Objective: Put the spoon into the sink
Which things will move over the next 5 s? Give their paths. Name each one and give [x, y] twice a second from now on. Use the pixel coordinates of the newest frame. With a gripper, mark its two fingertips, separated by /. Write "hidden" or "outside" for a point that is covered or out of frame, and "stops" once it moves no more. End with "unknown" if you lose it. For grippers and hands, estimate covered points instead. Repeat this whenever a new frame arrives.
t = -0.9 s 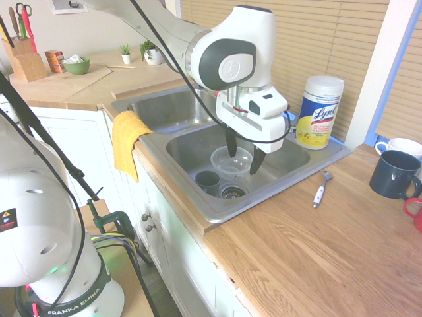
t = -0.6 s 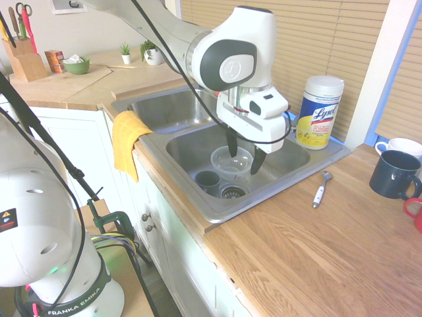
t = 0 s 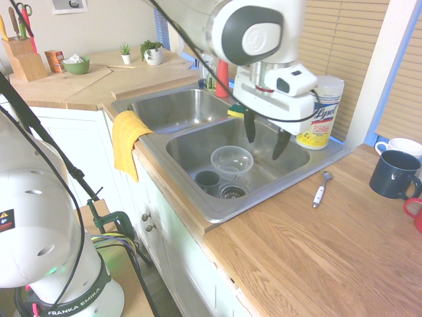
white-handled metal spoon: [321, 189] [321, 189] [321, 189] [321, 189] [321, 189] [321, 189] [319, 189] [317, 187] [319, 173] [292, 146] [246, 162]
black two-finger gripper: [251, 143]/[274, 160] [275, 152]/[304, 169] [293, 165]/[324, 182] [300, 178]/[332, 195] [300, 183]/[332, 199] [302, 188]/[327, 200] [307, 193]/[318, 199] [308, 197]/[315, 199] [309, 183]/[315, 187] [284, 156]/[290, 159] [243, 167]/[249, 168]

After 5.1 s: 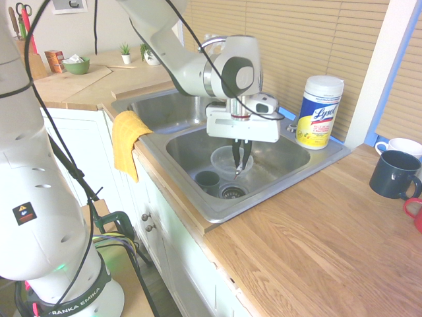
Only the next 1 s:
white-handled metal spoon: [240, 164] [243, 174] [246, 184]
black two-finger gripper: [237, 169]/[243, 170] [239, 181]/[246, 181] [241, 192]/[248, 193]

